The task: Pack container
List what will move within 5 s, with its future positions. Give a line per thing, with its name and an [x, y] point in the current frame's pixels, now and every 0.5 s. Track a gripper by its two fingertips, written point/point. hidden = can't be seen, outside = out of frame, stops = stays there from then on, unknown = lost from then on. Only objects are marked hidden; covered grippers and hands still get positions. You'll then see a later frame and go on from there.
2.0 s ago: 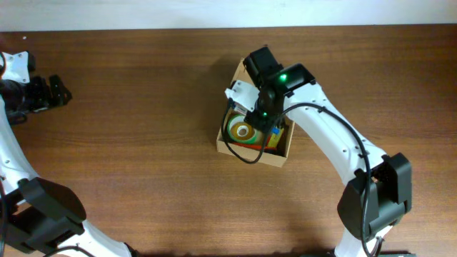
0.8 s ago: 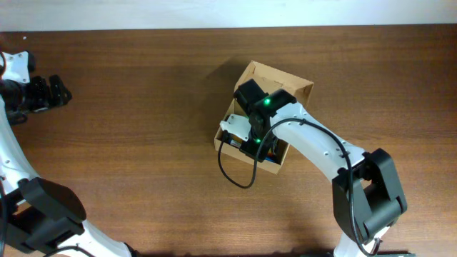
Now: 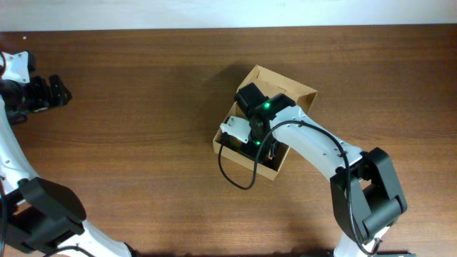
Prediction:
cardboard box with hinged lid: [264, 121] [264, 121] [264, 121] [264, 121] [264, 121] [259, 121] [252, 122] [246, 124] stops
robot's left gripper: [36, 109]/[72, 97] [36, 109]/[72, 97] [36, 109]/[72, 97] [36, 109]/[72, 97] [38, 93]/[72, 81] [40, 75]/[70, 60] [41, 75]/[71, 60] [123, 75]/[129, 72] [193, 89]/[193, 89] [207, 102]/[207, 102] [213, 90]/[213, 90]
robot's right gripper: [248, 159]/[252, 149] [236, 118]/[245, 107] [300, 77]/[300, 77] [368, 92]/[368, 92] [345, 113]/[345, 113] [312, 105]/[312, 105] [280, 91]/[280, 91] [297, 87]/[297, 87] [299, 92]/[299, 92] [293, 98]/[293, 98] [277, 94]/[277, 94]

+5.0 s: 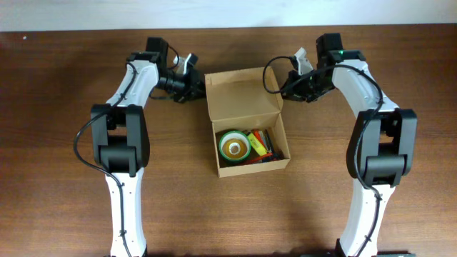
cardboard box with hinged lid: [246, 122] [246, 118] [246, 123] [243, 128] [243, 132] [246, 138] [247, 142] stops
robot's left gripper: [213, 92]/[213, 92] [213, 72]/[213, 72] [231, 81]/[231, 81] [226, 90]/[226, 90] [238, 94]/[238, 94] [248, 101]/[248, 101] [246, 131]/[246, 131] [219, 108]/[219, 108] [199, 107]/[199, 107] [198, 124]/[198, 124] [204, 135]/[204, 135]
robot's right gripper: [277, 95]/[277, 95] [277, 79]/[277, 79] [275, 78]/[275, 78] [273, 78]/[273, 78] [278, 77]/[278, 77] [288, 76]/[288, 76] [302, 71]/[302, 71] [304, 94]/[304, 94] [294, 134]/[294, 134] [283, 144]/[283, 144] [279, 153]/[279, 153]

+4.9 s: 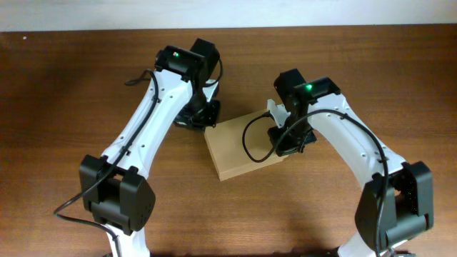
cardboard box with hinged lid: [247, 143] [246, 142] [245, 141] [244, 141] [243, 141] [243, 141] [243, 141] [242, 139] [241, 131] [241, 126] [241, 126]
robot's left gripper: [204, 132]/[204, 132] [208, 143]/[208, 143] [215, 141]/[215, 141] [206, 129]/[206, 129] [184, 92]/[186, 92] [155, 71]/[159, 71] [153, 72]/[157, 71] [151, 74]/[155, 74] [151, 75]/[155, 74] [151, 71]/[156, 71] [149, 66]/[155, 66]
robot's right gripper: [280, 153]/[280, 153] [277, 150]/[277, 150] [273, 131]/[273, 131] [276, 125]/[276, 125] [279, 147]/[279, 147] [243, 175]/[243, 175] [239, 186]/[239, 186] [227, 177]/[227, 177] [233, 161]/[233, 161] [237, 161]/[237, 161] [226, 124]/[226, 124]

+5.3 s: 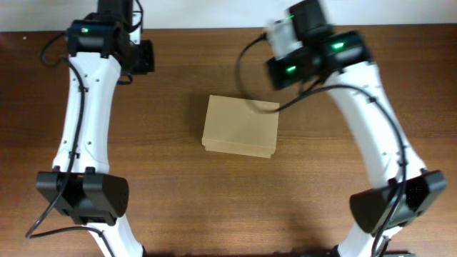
robot's left gripper: [135, 66]/[141, 65] [83, 69]/[103, 64] [72, 72]/[111, 62] stops
robot's right gripper: [276, 72]/[276, 72] [363, 68]/[363, 68] [341, 75]/[377, 80] [341, 76]/[377, 81] [332, 44]/[370, 44] [324, 112]/[366, 104] [319, 150]/[358, 142] [320, 154]/[360, 146] [319, 155]/[358, 148] [312, 161]/[348, 155] [312, 161]/[348, 155]

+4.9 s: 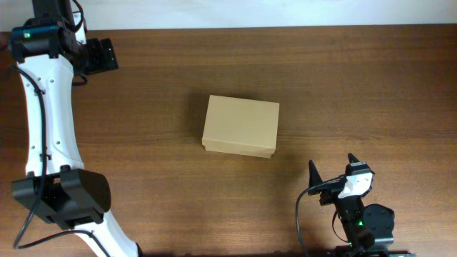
robot's left gripper: [72, 72]/[111, 62] [72, 72]/[111, 62] [59, 67]/[102, 56] [74, 127]/[119, 115] [98, 151]/[137, 145] [98, 164]/[136, 154] [94, 165]/[133, 155] [97, 168]/[136, 159] stops

